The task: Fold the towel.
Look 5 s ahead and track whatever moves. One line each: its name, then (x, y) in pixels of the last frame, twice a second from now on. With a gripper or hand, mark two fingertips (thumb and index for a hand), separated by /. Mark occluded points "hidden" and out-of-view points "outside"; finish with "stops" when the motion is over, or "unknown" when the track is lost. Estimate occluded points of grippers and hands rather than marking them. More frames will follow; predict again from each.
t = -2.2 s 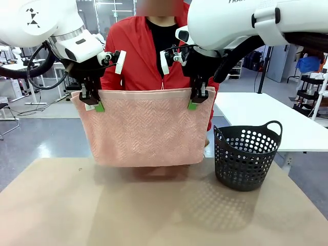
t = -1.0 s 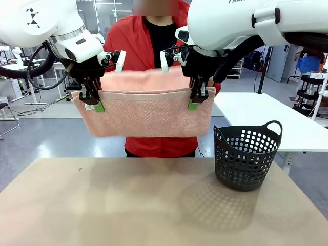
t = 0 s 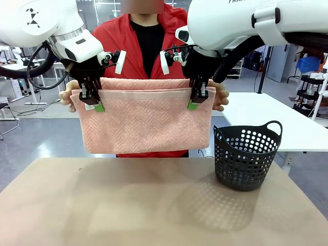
pink towel: (146, 116) (146, 117) (146, 117) (146, 117) (147, 116) (148, 115) (144, 133) (150, 149) (157, 162) (165, 176) (168, 178)
hand on the left: (78, 85)/(65, 96) (79, 88)/(78, 97) (80, 88)/(84, 98) (81, 88)/(85, 97) (83, 87)/(86, 96) (82, 87)/(91, 94) (93, 119)/(95, 126) (117, 135)/(117, 143) (144, 145)/(143, 154) (171, 155)/(169, 165) (180, 152)/(178, 164)
hand on the right: (210, 84)/(223, 94) (209, 87)/(211, 97) (209, 88)/(205, 98) (209, 89)/(205, 98) (209, 89)/(204, 97) (214, 92)/(203, 96) (198, 120)/(193, 127) (191, 138)/(190, 145) (188, 151)/(190, 158) (184, 165)/(190, 171) (183, 162)/(190, 171)
robot's left gripper: (102, 110)/(102, 109) (102, 110)/(102, 109) (102, 110)/(102, 109) (100, 115)/(104, 103) (97, 112)/(102, 95) (77, 88)/(80, 70) (17, 69)/(16, 60) outside stops
robot's right gripper: (191, 107)/(191, 108) (190, 107)/(191, 108) (190, 107)/(191, 108) (190, 103)/(191, 112) (191, 96)/(193, 108) (213, 65)/(213, 84) (275, 51)/(267, 66) (316, 61)/(300, 70) stops

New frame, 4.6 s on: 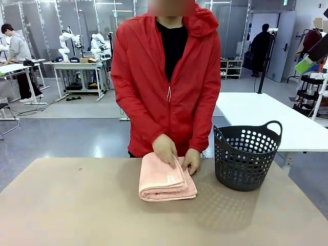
pink towel: (166, 178) (168, 178) (170, 178) (167, 189) (163, 200) (161, 207) stops
black perforated basket: (246, 156) (246, 156) (246, 156) (246, 156) (246, 156) (246, 156) (246, 156) (236, 139) (223, 117) (244, 98) (250, 97)
hand on the left: (177, 157)/(174, 167) (181, 150)/(179, 163) (186, 144)/(184, 159) (155, 149)/(152, 159) (124, 154)/(120, 160) (100, 157)/(95, 161) (116, 158)/(111, 163) (138, 155)/(134, 159) (161, 152)/(157, 155) (195, 138)/(191, 142) (195, 138)/(190, 142)
hand on the right: (183, 168)/(190, 174) (183, 160)/(190, 171) (183, 153)/(190, 168) (185, 157)/(190, 168) (186, 161)/(190, 169) (191, 149)/(191, 152) (215, 130)/(212, 135) (217, 114)/(216, 119) (214, 99)/(216, 104) (225, 90)/(225, 94) (235, 87)/(234, 92)
robot's left gripper: outside outside outside outside outside outside outside (37, 124)/(29, 123) (82, 168)/(70, 172) (120, 190)/(105, 198) (138, 190)/(124, 200)

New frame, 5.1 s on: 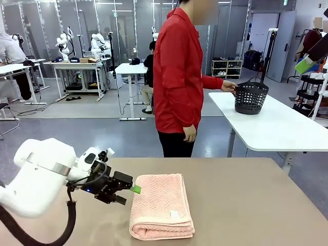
pink towel: (161, 207) (161, 207) (161, 207) (162, 207) (143, 206) (104, 207) (61, 202) (39, 198) (33, 200) (32, 203) (32, 203)
hand on the left: (195, 138)/(190, 142) (199, 136)/(195, 140) (207, 135)/(203, 139) (210, 137)/(205, 142) (210, 142)/(205, 147) (217, 146)/(211, 151) (213, 140)/(208, 145) (212, 134)/(208, 138) (208, 135)/(203, 139) stops
hand on the right: (237, 86)/(236, 92) (237, 90)/(238, 98) outside outside outside outside outside outside outside outside outside
robot's left gripper: (140, 192)/(127, 201) (147, 197)/(134, 208) (150, 206)/(149, 206) (150, 204)/(148, 206) (140, 201)/(138, 203) (98, 201)/(97, 203) (50, 194)/(48, 196) (25, 188)/(22, 192) (18, 187)/(12, 193) (4, 179)/outside outside

